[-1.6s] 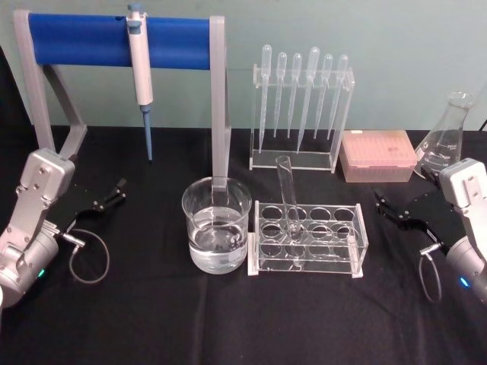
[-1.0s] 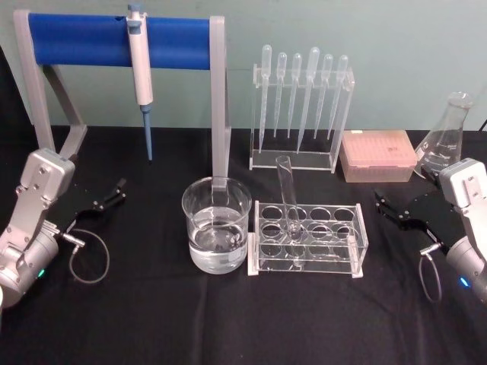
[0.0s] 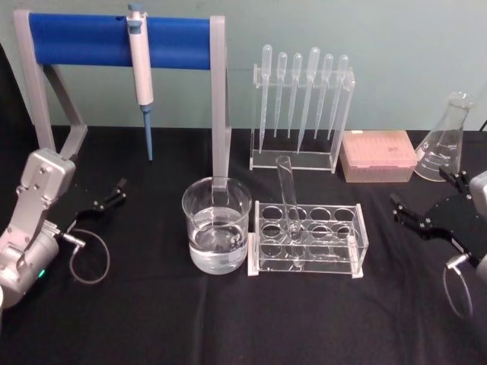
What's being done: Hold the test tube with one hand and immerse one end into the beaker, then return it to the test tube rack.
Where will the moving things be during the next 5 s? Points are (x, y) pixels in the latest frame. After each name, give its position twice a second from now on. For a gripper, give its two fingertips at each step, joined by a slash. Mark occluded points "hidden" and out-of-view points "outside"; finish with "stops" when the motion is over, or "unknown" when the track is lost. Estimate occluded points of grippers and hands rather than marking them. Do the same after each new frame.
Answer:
glass test tube: (291, 212) (291, 212) (291, 212) (291, 212) (291, 212) (294, 202) (303, 176) (310, 156) stops
robot's right gripper: (393, 203)/(439, 175) (316, 231)/(351, 193) (264, 213)/(297, 178) (263, 204)/(295, 175) (268, 195)/(285, 180) (280, 185)/(288, 178) (298, 134)/(308, 128) stops

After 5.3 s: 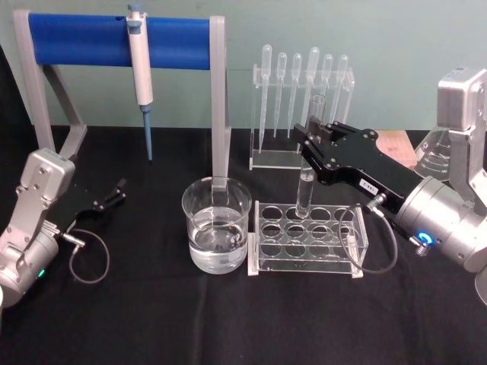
glass test tube: (310, 157) (310, 157) (310, 157) (310, 157) (310, 157) (299, 153) (248, 145) (226, 179) (218, 197) stops
robot's right gripper: (298, 135)/(307, 128) (298, 135)/(307, 128) (298, 135)/(307, 128) (298, 135)/(307, 128) (298, 135)/(307, 128) (291, 133)/(301, 126) (220, 113)/(230, 106) (199, 162)/(207, 154) (204, 183)/(213, 176) stops

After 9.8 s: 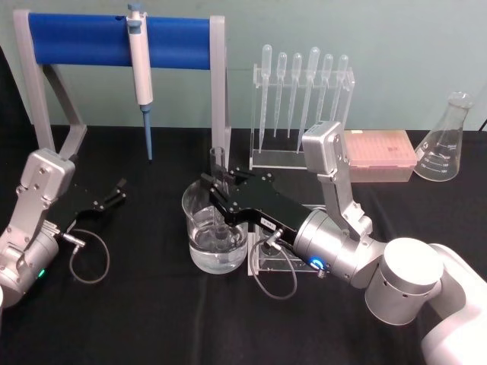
glass test tube: (219, 200) (219, 200) (219, 200) (219, 200) (219, 200) (219, 200) (219, 200) (219, 200) (219, 200) (219, 200) (248, 189)
robot's right gripper: (205, 182)/(214, 175) (205, 182)/(214, 175) (205, 182)/(214, 175) (205, 182)/(214, 175) (205, 182)/(214, 175) (205, 182)/(214, 175) (205, 182)/(214, 175) (205, 182)/(214, 175) (205, 182)/(214, 175) (205, 182)/(214, 175) (208, 126)/(217, 118)

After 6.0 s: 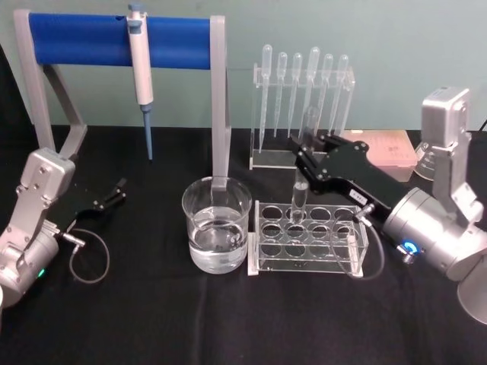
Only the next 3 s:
glass test tube: (304, 167) (296, 187) (291, 206) (291, 211) stops
robot's right gripper: (291, 147)/(300, 141) (283, 166)/(292, 160) (275, 185)/(283, 179) (282, 202)/(303, 185) (360, 193)/(401, 172) (369, 185)/(414, 174) (364, 190)/(407, 178)

